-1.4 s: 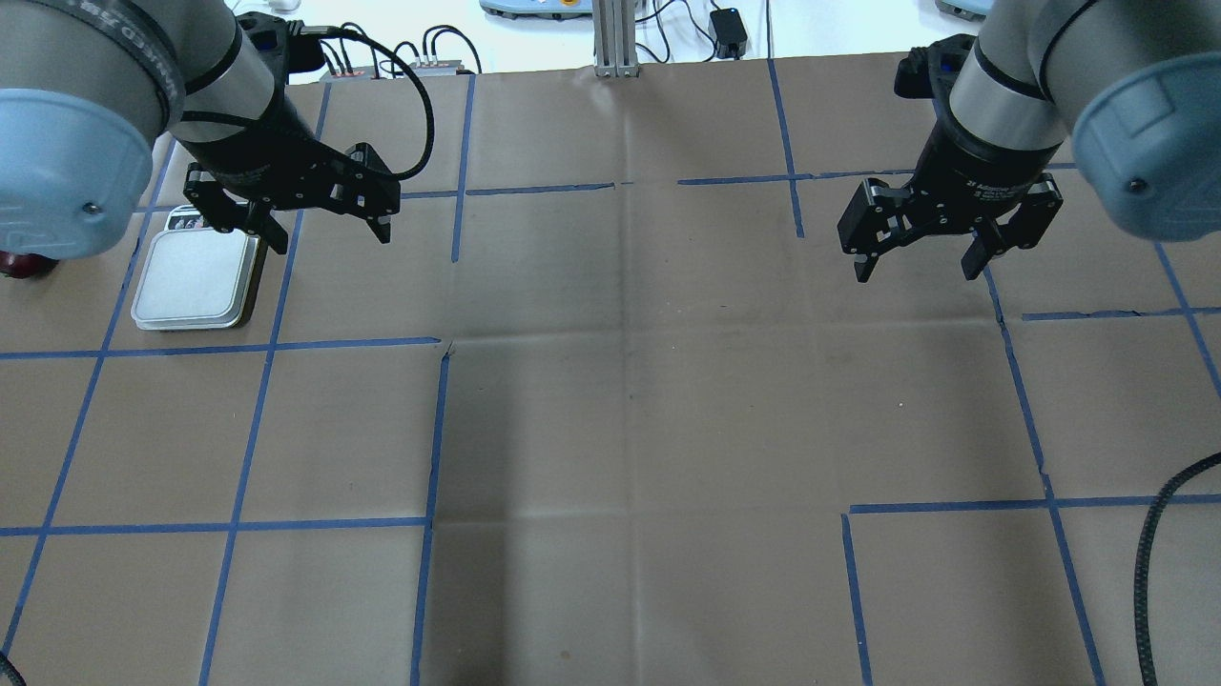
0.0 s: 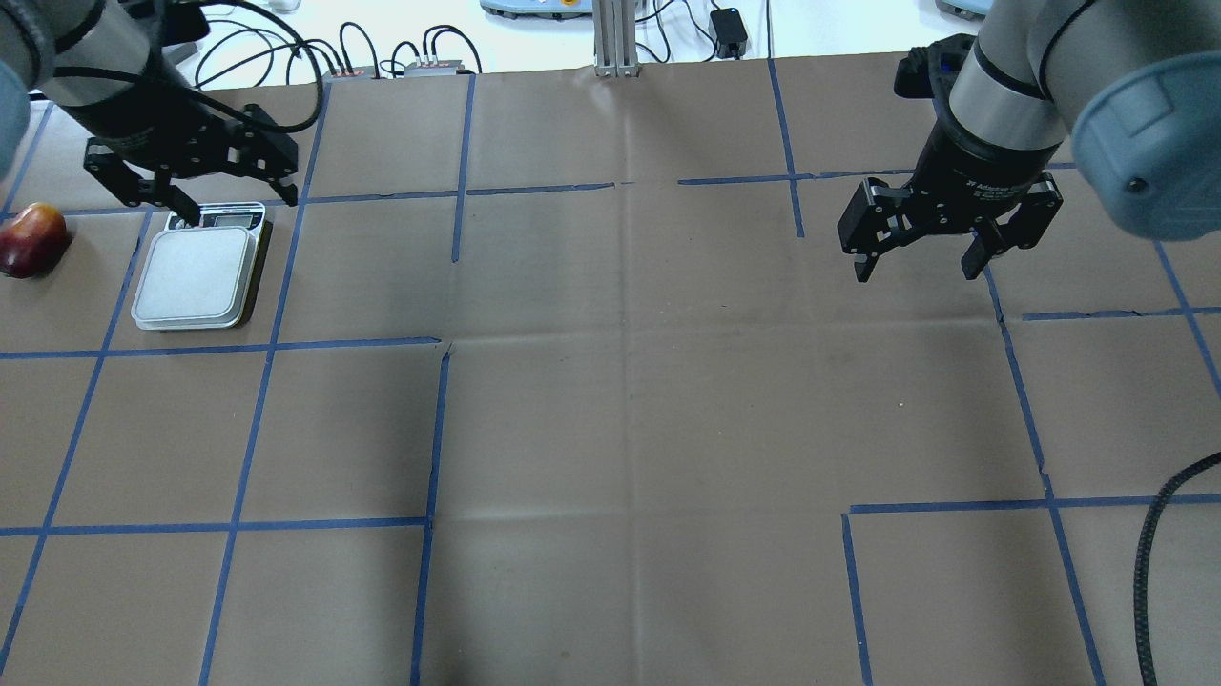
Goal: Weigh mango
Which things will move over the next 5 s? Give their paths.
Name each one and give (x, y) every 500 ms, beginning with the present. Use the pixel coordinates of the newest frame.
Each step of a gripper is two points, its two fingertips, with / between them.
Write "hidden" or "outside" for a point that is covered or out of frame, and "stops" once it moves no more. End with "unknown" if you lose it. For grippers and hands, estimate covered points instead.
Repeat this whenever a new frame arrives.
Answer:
red mango: (31, 240) (31, 240) (31, 240) (31, 240) (31, 240) (31, 240) (28, 238) (18, 231) (36, 232) (129, 257) (149, 254)
robot's left gripper: (205, 219)/(293, 201) (31, 190)/(110, 177) outside outside outside/(30, 202) (20, 222)/(69, 223) (29, 232)/(69, 233) (7, 216)/(42, 217) (23, 221)/(63, 215) (124, 250)/(166, 243) (157, 260)/(196, 254)

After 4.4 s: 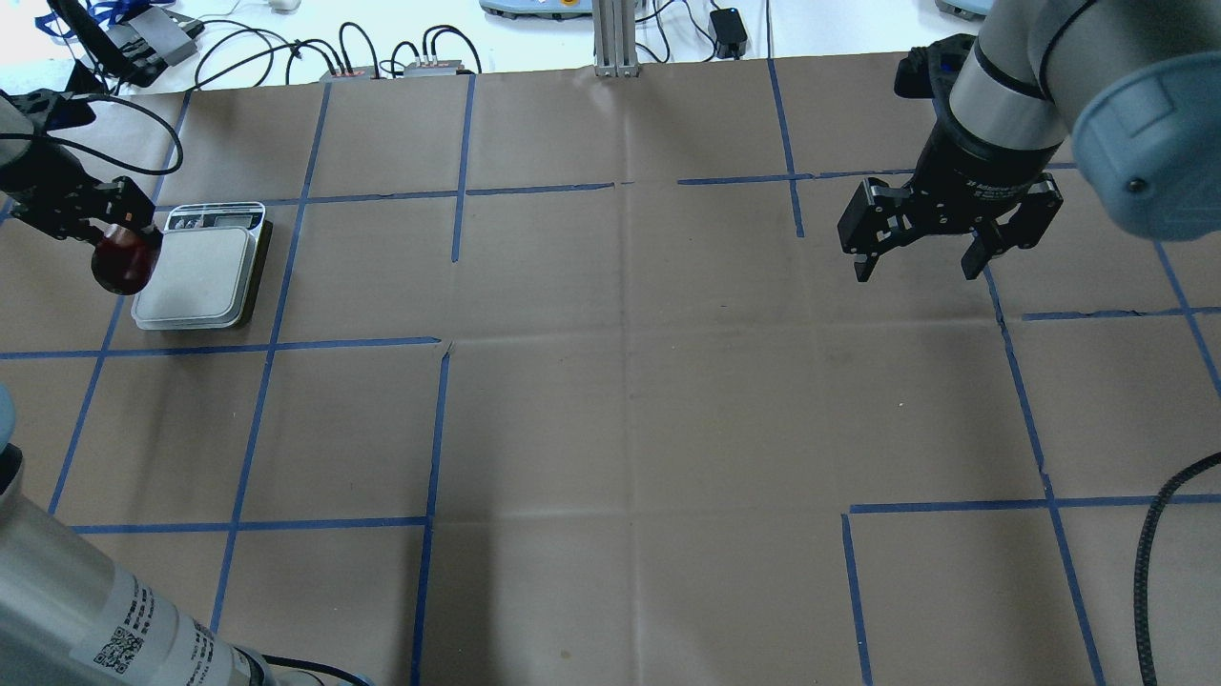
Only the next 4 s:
red mango: (126, 257) (146, 255) (166, 252) stops
robot's left gripper: (115, 246)/(157, 239) (154, 261)/(194, 255) (162, 245)/(202, 240) (140, 219)/(202, 211) (104, 198)/(177, 183) (184, 193)/(270, 169) (297, 220)/(387, 199) (319, 250)/(409, 239) (312, 249)/(403, 247)

